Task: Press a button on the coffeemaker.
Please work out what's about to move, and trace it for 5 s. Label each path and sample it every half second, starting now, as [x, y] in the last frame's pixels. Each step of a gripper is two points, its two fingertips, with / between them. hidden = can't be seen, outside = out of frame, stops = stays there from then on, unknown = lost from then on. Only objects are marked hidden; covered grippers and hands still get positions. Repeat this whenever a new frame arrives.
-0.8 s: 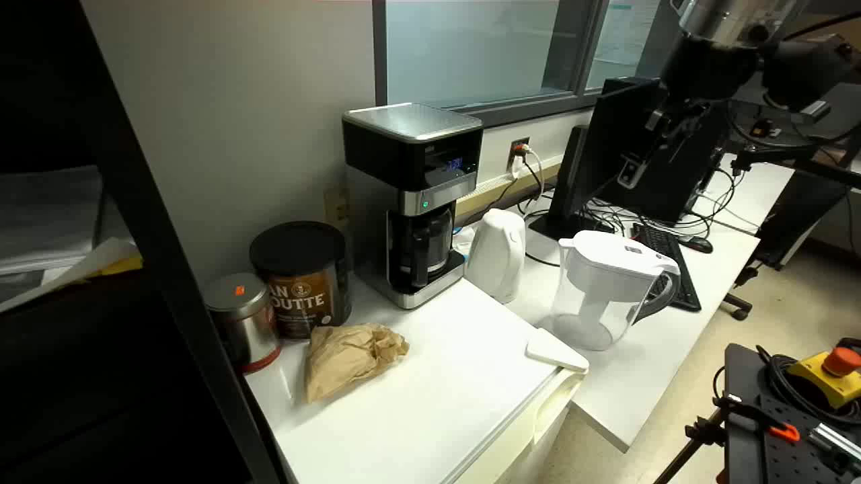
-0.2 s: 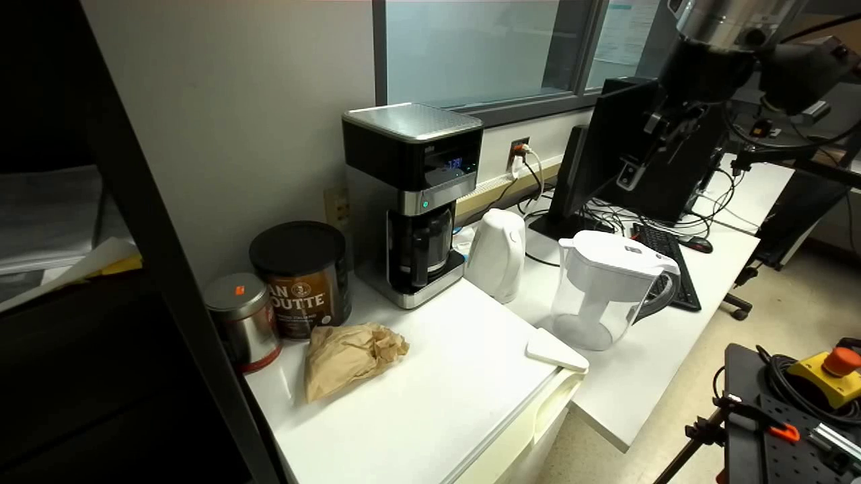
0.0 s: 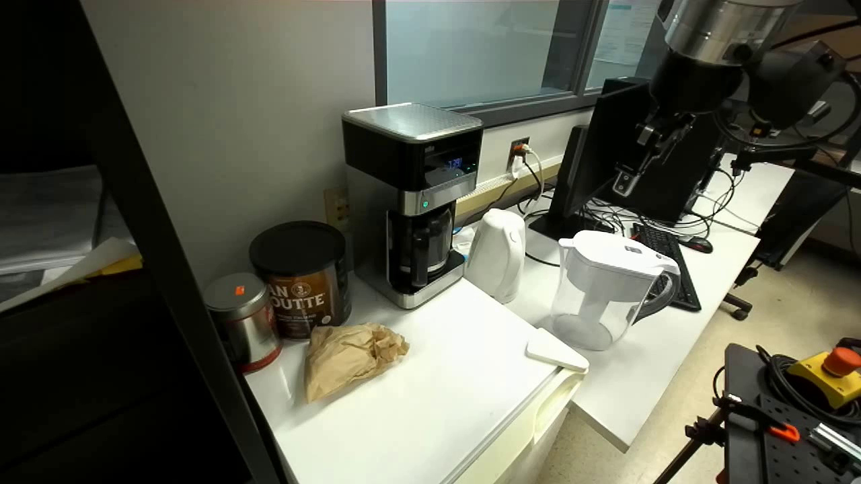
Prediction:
black robot gripper: [618, 190]/[623, 192] [581, 187]/[587, 189] [542, 181]/[548, 182] [505, 176]/[513, 178] [482, 182]/[489, 185] [469, 182]/[476, 184] [466, 183]/[474, 186] [466, 185]/[474, 188] [466, 187]/[474, 189] [475, 191]/[484, 193] [488, 203]/[496, 204]

